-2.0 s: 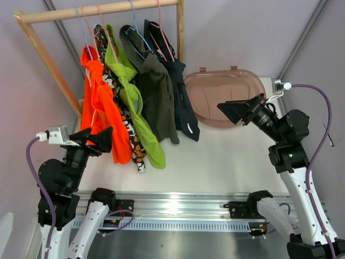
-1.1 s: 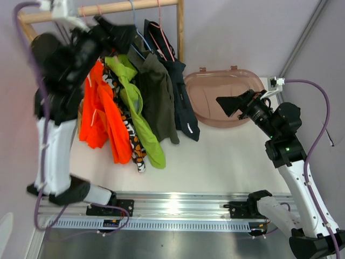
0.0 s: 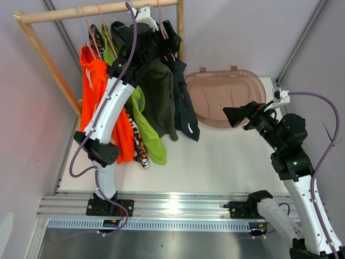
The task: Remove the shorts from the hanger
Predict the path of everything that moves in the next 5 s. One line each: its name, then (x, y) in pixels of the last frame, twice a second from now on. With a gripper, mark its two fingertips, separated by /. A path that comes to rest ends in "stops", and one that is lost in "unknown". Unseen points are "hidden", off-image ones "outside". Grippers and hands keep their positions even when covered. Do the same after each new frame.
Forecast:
dark navy shorts: (177, 85) (175, 82) (173, 81) (165, 82) (167, 85) (164, 87) (162, 96) (169, 109) (188, 92) (223, 76) (225, 91)
olive green shorts: (151, 85) (148, 83) (146, 83) (145, 84) (145, 84) (144, 84) (144, 84) (144, 85) (146, 86) stops
pink wire hanger: (165, 35) (168, 36) (166, 38) (161, 37) (164, 41) (159, 45) (154, 55) (153, 67) (134, 91) (140, 94) (147, 84)
robot's left gripper: (162, 44)/(180, 39) (173, 43)/(174, 43) (171, 45)/(171, 45) (166, 41)/(166, 41) (170, 50)/(170, 50) (164, 54)/(164, 54) (159, 53)/(159, 53) (159, 59)/(159, 59) (134, 92)/(134, 92) (142, 95)/(142, 95) (148, 89)/(148, 89)
robot's right gripper: (225, 108)/(240, 106) (225, 109)/(240, 108) (222, 104)/(237, 103) (191, 96)/(206, 92) (156, 121)/(173, 112) (155, 117)/(170, 111) (153, 134)/(153, 134) (159, 140)/(159, 139) (196, 71)/(196, 71) (234, 7)/(234, 7) (244, 36)/(244, 36)

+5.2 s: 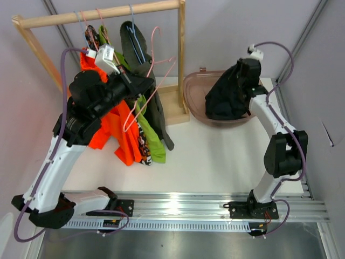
olive green shorts: (147, 86) (147, 86) (148, 86) (149, 86) (149, 86) (148, 86) (147, 85) (146, 84) (144, 85) (142, 85) (146, 95)
pink wire hanger: (150, 80) (153, 53) (164, 45) (173, 45) (176, 45) stops
blue wire hanger: (136, 39) (136, 39) (136, 39) (136, 39) (136, 39) (136, 38) (135, 35) (133, 34) (131, 34) (128, 35) (132, 39)
robot's left gripper: (152, 79)/(152, 79) (153, 43)/(153, 43) (171, 42)/(171, 42) (165, 46)/(179, 38) (132, 43)/(149, 36) (132, 49)/(146, 42) (147, 48)/(147, 48) (145, 37)/(145, 37) (144, 45)/(144, 45) (143, 47)/(143, 47) (140, 50)/(140, 50)
robot's right gripper: (232, 71)/(235, 72) (223, 98)/(239, 105) (220, 105)/(236, 112) (216, 110)/(232, 116) (211, 113)/(227, 118) (211, 114)/(228, 119) (212, 117)/(229, 122) (189, 117)/(207, 116) (144, 100)/(165, 94) (144, 103)/(144, 103) (151, 127)/(151, 127)

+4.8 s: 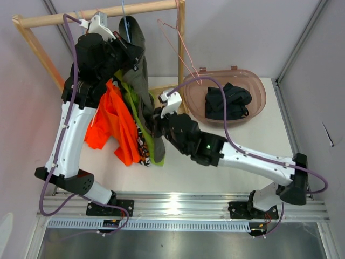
olive green shorts: (141, 88) (151, 102) (163, 103) (163, 112) (177, 116) (216, 92) (232, 76) (229, 85) (226, 96) stops
blue wire hanger: (128, 36) (136, 43) (135, 51) (122, 76) (116, 83) (120, 82) (125, 80) (134, 66) (145, 44) (153, 44) (155, 44)
robot's left gripper: (141, 48)/(141, 48) (142, 51)/(142, 51) (135, 46)/(135, 46) (124, 73)/(124, 73) (112, 74)/(112, 74) (124, 80)/(124, 80) (124, 78)/(124, 78) (133, 59)/(133, 59) (146, 36)/(146, 36) (148, 43)/(160, 38) (109, 36)/(125, 30)
robot's right gripper: (146, 117)/(146, 117) (157, 135)/(157, 135) (162, 141)/(162, 141) (160, 96)/(160, 96) (179, 92)/(179, 92) (228, 29)/(228, 29) (251, 7)/(251, 7) (224, 83)/(241, 89) (213, 107)/(229, 113) (213, 110)/(230, 115) (211, 112)/(228, 117)

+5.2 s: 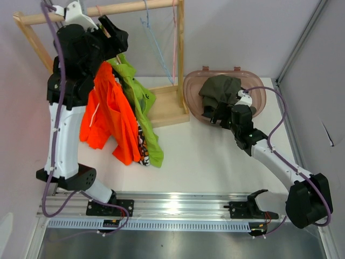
lime green shorts: (135, 98) (135, 98) (135, 98) (135, 98) (137, 98) (137, 94) (137, 94) (137, 96) (138, 100) (138, 111) (145, 115)
blue wire hanger: (155, 44) (148, 45) (150, 44) (150, 45) (151, 45) stops
pink wire hanger: (111, 43) (111, 43) (111, 43) (111, 43) (113, 42) (114, 39) (116, 38) (118, 41) (120, 45) (120, 60) (119, 70)
robot's left gripper: (109, 40)/(126, 33) (114, 46)/(129, 40) (104, 48)/(120, 41) (109, 52)/(124, 47) (116, 50)/(116, 50) (119, 44)/(119, 44) (128, 41)/(128, 41) (126, 51)/(126, 51) (126, 54)/(126, 54) (124, 50)/(124, 50) (125, 68)/(125, 68)
robot's right gripper: (212, 114)/(229, 118) (214, 118)/(231, 122) (214, 120)/(231, 125) (214, 122)/(231, 126) (213, 123)/(230, 127) (204, 113)/(222, 115) (142, 117)/(162, 109) (121, 120)/(143, 110) (126, 123)/(126, 123) (135, 151)/(135, 151) (142, 116)/(142, 116)

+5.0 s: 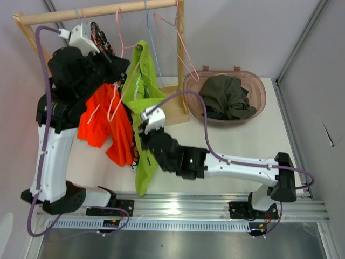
lime green shorts: (144, 113) (159, 123) (201, 105) (221, 83) (221, 91) (220, 98) stops
blue wire hanger: (153, 44) (152, 43) (145, 44) (150, 44) (149, 43) (151, 43) (152, 44) (151, 45) (149, 45) (153, 44) (154, 44)
pink wire hanger: (122, 67) (99, 93) (100, 98) (105, 90) (113, 71) (121, 51) (131, 45) (138, 46) (142, 46) (146, 46) (148, 45)
robot's left gripper: (127, 61)/(127, 61) (96, 86)/(96, 86) (101, 85)/(101, 85) (109, 86)/(109, 86) (115, 64)/(115, 64) (128, 38)/(128, 38) (135, 37)/(136, 36) (121, 37)/(138, 32) (79, 50)/(96, 43) (90, 63)/(103, 56) (93, 57)/(104, 51)
robot's right gripper: (140, 126)/(141, 126) (159, 105)/(159, 104) (235, 47)/(235, 47) (252, 5)/(253, 6) (231, 58)/(240, 61) (218, 94)/(234, 99) (222, 97)/(239, 102) (221, 102)/(240, 106) (223, 103)/(241, 107) (224, 106)/(243, 111) (223, 107)/(242, 112)

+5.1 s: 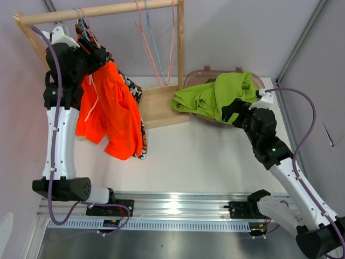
bright orange shorts: (107, 104) (109, 101) (109, 96) (106, 96) (104, 98) (101, 102) (99, 107) (101, 138) (112, 162) (121, 166) (127, 167)
blue wire hanger: (89, 43) (93, 42) (94, 39) (92, 37) (87, 38) (82, 42) (80, 46) (101, 101) (114, 138) (125, 140) (132, 141)
pink wire hanger: (95, 39) (96, 39) (100, 38) (104, 38) stops
robot's left gripper: (95, 58)/(105, 51) (100, 53)/(100, 53) (98, 49)/(98, 49) (90, 35)/(90, 35) (85, 39)/(85, 39) (79, 46)/(79, 46) (77, 51)/(77, 51) (75, 50)/(75, 50) (64, 36)/(64, 36) (84, 98)/(98, 90) (109, 141)/(120, 132)
robot's right gripper: (223, 107)/(242, 112) (223, 110)/(241, 114) (219, 111)/(237, 114) (178, 104)/(196, 96) (117, 128)/(133, 112) (82, 120)/(101, 102) (86, 127)/(86, 127) (80, 158)/(80, 158) (93, 188)/(93, 188) (129, 187)/(129, 187) (148, 193)/(148, 193)

